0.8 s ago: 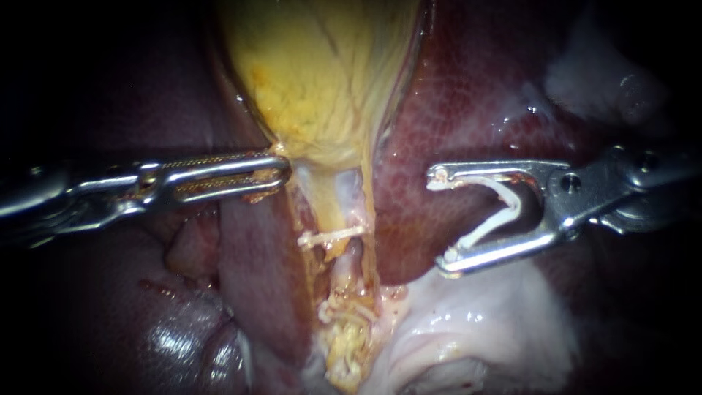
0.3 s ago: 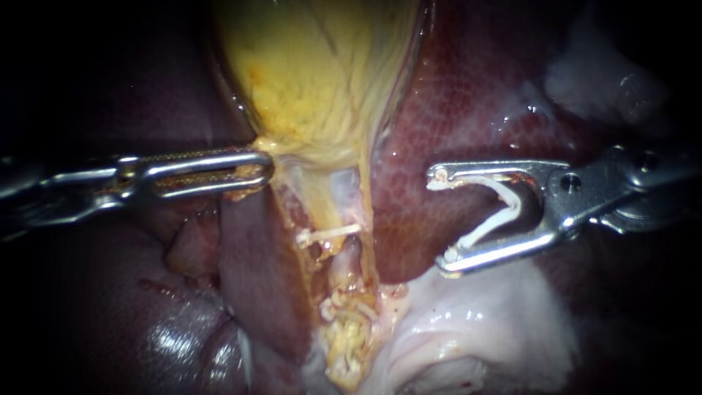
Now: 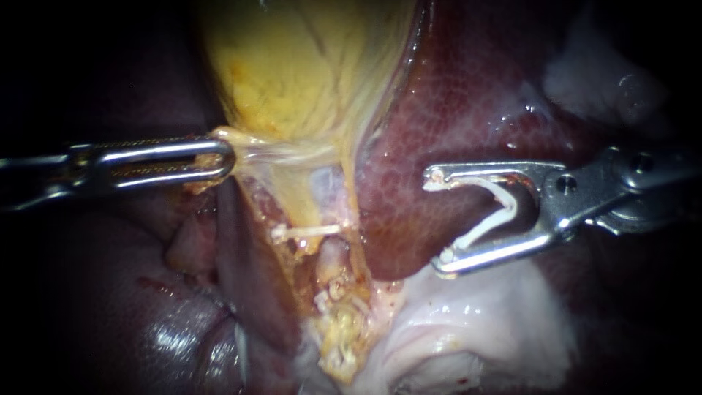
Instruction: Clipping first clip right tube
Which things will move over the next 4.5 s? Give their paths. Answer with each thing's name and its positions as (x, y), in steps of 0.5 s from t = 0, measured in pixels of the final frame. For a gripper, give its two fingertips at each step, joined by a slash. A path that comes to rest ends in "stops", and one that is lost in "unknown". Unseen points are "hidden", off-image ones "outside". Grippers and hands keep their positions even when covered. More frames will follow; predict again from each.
white surgical clip: (478, 212) (452, 233) (403, 262) (391, 251) (376, 251) (365, 265) (354, 278) (350, 284) (362, 293) (358, 306)
thin tissue tube: (354, 226) (349, 225) (349, 225) (348, 227) (347, 225) (341, 225) stops
left gripper: (234, 159)/(229, 151) (225, 161)/(220, 154) (226, 163)/(222, 156) (226, 167)/(222, 159) (225, 169)/(220, 161) (224, 167)/(220, 159) (223, 163)/(218, 155) (217, 155)/(213, 148) (212, 149)/(207, 141) (212, 148)/(207, 140)
right gripper: (424, 179)/(433, 267) (406, 201)/(409, 283) (366, 234)/(371, 302) (356, 227)/(361, 292) (348, 226)/(344, 286) (333, 241)/(335, 303) (319, 255)/(327, 318) (315, 264)/(326, 325) (328, 279)/(340, 335) (326, 292)/(335, 346)

